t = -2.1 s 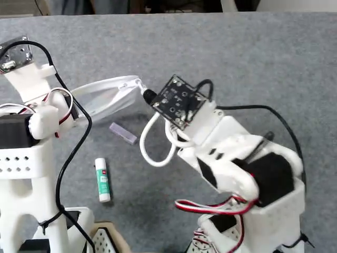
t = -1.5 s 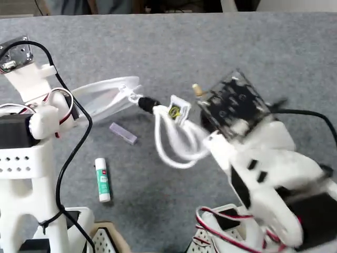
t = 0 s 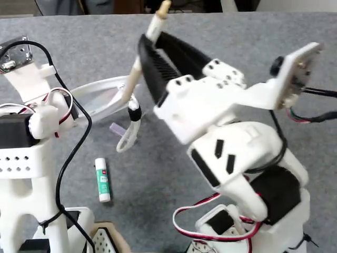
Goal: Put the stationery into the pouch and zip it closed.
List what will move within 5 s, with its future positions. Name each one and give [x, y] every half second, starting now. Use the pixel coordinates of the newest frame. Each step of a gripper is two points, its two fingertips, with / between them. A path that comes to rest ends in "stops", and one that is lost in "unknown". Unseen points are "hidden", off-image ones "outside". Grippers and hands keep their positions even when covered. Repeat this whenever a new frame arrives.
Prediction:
translucent zipper pouch: [103, 100] [104, 105] [105, 107] [105, 107] [100, 106] [79, 105] [53, 107] [39, 114] [25, 122] stops
beige and white pen: [146, 52] [112, 59] [110, 66] [108, 71] hidden hidden hidden hidden hidden hidden hidden
left gripper: [72, 115]/[75, 112] [75, 119]/[78, 116] [77, 120]/[80, 117] [77, 121]/[81, 118] [72, 120]/[75, 118] [52, 121]/[55, 119] [28, 125]/[32, 122] [16, 131]/[19, 128] [4, 138]/[7, 134] [4, 138]/[7, 134] [7, 138]/[10, 135]
right gripper: [143, 36]/[160, 33] [107, 45]/[122, 41] [104, 53]/[117, 48] [102, 58]/[128, 42] [120, 59]/[161, 33] [142, 76]/[172, 58] [130, 114]/[154, 98] [121, 128]/[140, 113] [116, 138]/[132, 124] [116, 139]/[128, 127] [118, 135]/[123, 128]

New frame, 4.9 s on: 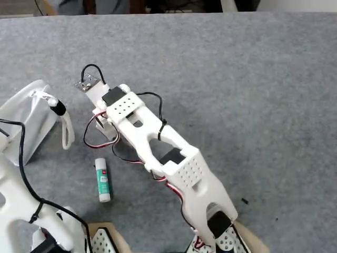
translucent zipper pouch: [25, 122] [35, 121] [68, 114] [102, 113] [103, 111] [92, 106] [84, 102] [81, 100] [88, 98] [99, 102] [108, 109]
small purple case: hidden hidden [126, 108] hidden [110, 51] [92, 63] [90, 66] [81, 72] [88, 71] [101, 64] [111, 57]
left gripper: [5, 138]/[8, 135] [17, 139]/[21, 135] [48, 133]/[52, 130] [76, 129]/[80, 126] [78, 126]/[81, 123] [67, 121]/[70, 118] [60, 116]/[63, 113] [58, 112]/[61, 109] [65, 111]/[68, 108] [76, 113]/[79, 110] [86, 116]/[89, 114]
right gripper: [118, 136]/[123, 129] [117, 129]/[122, 122] [130, 84]/[138, 79] [131, 50]/[144, 43] [97, 50]/[115, 40] [77, 62]/[94, 52] [78, 66]/[94, 56] [72, 75]/[85, 63] [78, 68]/[92, 58] [89, 60]/[104, 49] [97, 57]/[114, 43]

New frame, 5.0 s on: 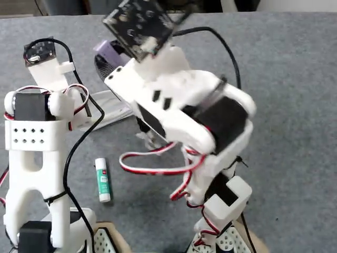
translucent zipper pouch: [108, 109] [99, 110] [100, 112] [101, 111] [101, 111] [102, 111] [102, 111] [103, 111] [103, 111] [102, 111] [100, 110]
beige and white pen: hidden hidden [95, 121] hidden hidden hidden hidden hidden hidden hidden [103, 114]
small purple case: [111, 57] [107, 82] [102, 103] hidden hidden hidden hidden hidden hidden hidden hidden
left gripper: [86, 116]/[89, 114] [74, 118]/[78, 115] [75, 119]/[78, 116] [79, 119]/[82, 116] [80, 120]/[84, 117] [82, 121]/[85, 118] [83, 121]/[86, 118] [83, 121]/[87, 118] [85, 121]/[88, 118] [84, 121]/[87, 118] [81, 120]/[84, 118]
right gripper: [97, 57]/[114, 43] [98, 87]/[111, 78] [94, 115]/[104, 105] [92, 125]/[99, 114] [97, 123]/[102, 112] [102, 122]/[106, 107] [103, 121]/[109, 100] [104, 121]/[110, 99] [106, 121]/[111, 103] [111, 116]/[121, 91] [119, 107]/[136, 69]

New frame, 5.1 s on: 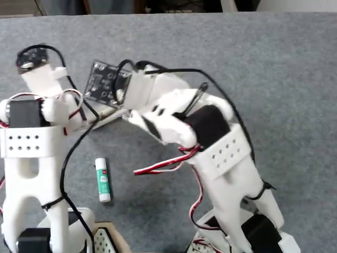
translucent zipper pouch: [100, 110] [75, 106] [54, 109] [35, 113] [29, 115] [28, 115] [28, 115] [28, 115] [28, 115] [29, 115] [46, 112]
beige and white pen: [103, 114] hidden hidden hidden hidden hidden hidden hidden hidden hidden [54, 115]
green and white glue stick: [103, 180] [103, 180] [103, 180] [103, 180] [103, 180] [103, 180] [103, 180] [104, 181] [105, 180] [109, 150] [115, 101]
left gripper: [81, 120]/[84, 118] [47, 119]/[50, 116] [24, 124]/[27, 121] [6, 131]/[9, 128] [1, 133]/[5, 130] [1, 134]/[4, 131] [1, 134]/[4, 131] [1, 134]/[4, 131] [1, 134]/[4, 131] [2, 133]/[5, 130] [22, 130]/[25, 127]
right gripper: [121, 105]/[140, 64] [132, 141]/[144, 106] [116, 151]/[132, 125] [97, 160]/[118, 141] [95, 172]/[116, 160] [96, 175]/[117, 165] [96, 178]/[115, 169] [97, 180]/[110, 174] [98, 176]/[108, 172] [100, 143]/[112, 138] [105, 85]/[121, 81]

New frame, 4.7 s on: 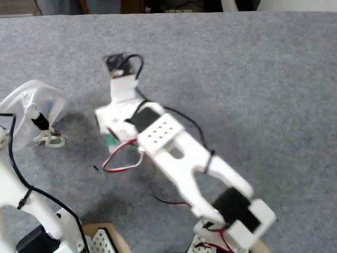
translucent zipper pouch: [30, 114] [56, 110] [68, 111] [72, 111] [105, 113] [125, 127] [128, 128] [125, 122] [128, 124] [130, 127] [130, 133]
beige and white pen: hidden [54, 115] [65, 117] [66, 118] [103, 110] [120, 121] [120, 125] [118, 124] [119, 124] [120, 125] [120, 129]
green and white glue stick: [111, 132] [117, 81] [85, 77] [79, 85] [113, 65] [131, 89] [132, 108] [128, 111] [126, 122] [125, 132] [124, 136]
left gripper: [3, 132]/[6, 129] [35, 129]/[38, 125] [44, 128]/[47, 124] [47, 128]/[50, 124] [77, 127]/[81, 125] [97, 135]/[101, 133] stops
right gripper: [101, 122]/[115, 117] [108, 61]/[125, 57] [75, 57]/[95, 50] [67, 69]/[85, 60] [105, 48]/[126, 40] [123, 74]/[143, 66] [125, 93]/[143, 85] [120, 102]/[135, 93] [125, 101]/[157, 80] [136, 98]/[179, 72] [165, 94]/[205, 76]

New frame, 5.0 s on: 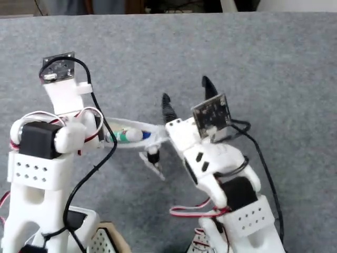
translucent zipper pouch: [130, 133] [123, 126] [123, 126] [123, 125] [123, 125] [123, 125] [123, 124] [123, 124] [121, 126] [117, 130] [116, 129]
beige and white pen: [120, 129] [115, 126] [115, 126] [115, 126] [115, 126] [115, 126] [115, 126] [115, 126] [114, 126] stops
green and white glue stick: [124, 136] [118, 133] [118, 133] [118, 132] [118, 132] [118, 132] [118, 132] [118, 132] [115, 134] [111, 136] [110, 136]
left gripper: [99, 137]/[103, 135] [91, 137]/[95, 135] [91, 137]/[95, 135] [90, 136]/[94, 134] [90, 136]/[94, 134] [90, 136]/[94, 134] [90, 136]/[94, 134] [90, 136]/[94, 134] [88, 136]/[92, 134] [86, 135]/[90, 133] [85, 133]/[89, 131]
right gripper: [165, 94]/[205, 76] [179, 119]/[213, 104] [171, 133]/[202, 113] [162, 152]/[195, 127] [151, 152]/[184, 127] [140, 152]/[172, 128] [130, 151]/[161, 128] [136, 154]/[168, 134] [134, 154]/[165, 133] [126, 151]/[154, 128] [124, 152]/[152, 128]

